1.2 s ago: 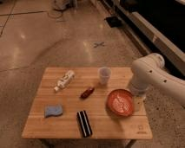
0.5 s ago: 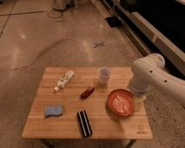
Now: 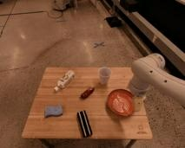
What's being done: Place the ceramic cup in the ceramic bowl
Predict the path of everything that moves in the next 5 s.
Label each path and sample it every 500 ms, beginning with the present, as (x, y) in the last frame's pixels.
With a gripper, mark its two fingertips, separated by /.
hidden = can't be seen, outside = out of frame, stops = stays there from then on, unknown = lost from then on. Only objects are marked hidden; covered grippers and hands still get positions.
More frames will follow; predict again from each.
translucent plastic cup: (105, 75) (105, 75) (105, 75) (105, 75) (105, 75) (105, 75) (105, 75) (105, 75) (106, 77) (110, 76) (120, 79)
robot's right gripper: (133, 108)/(125, 88) (133, 108)/(125, 88) (133, 108)/(125, 88) (126, 99)/(117, 81) (118, 90)/(109, 75) (114, 85)/(105, 70) (111, 85)/(102, 71) (107, 86)/(101, 74) (105, 79)/(104, 77) (110, 77)/(110, 76) (125, 81)/(125, 80)

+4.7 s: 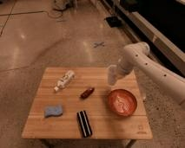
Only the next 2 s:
translucent plastic cup: (113, 75) (125, 82) (125, 95) (123, 97) (121, 98)
robot's right gripper: (116, 77)/(115, 76) (128, 86)/(128, 84) (126, 99)/(126, 97) (124, 107)/(120, 92) (124, 109)/(120, 89)

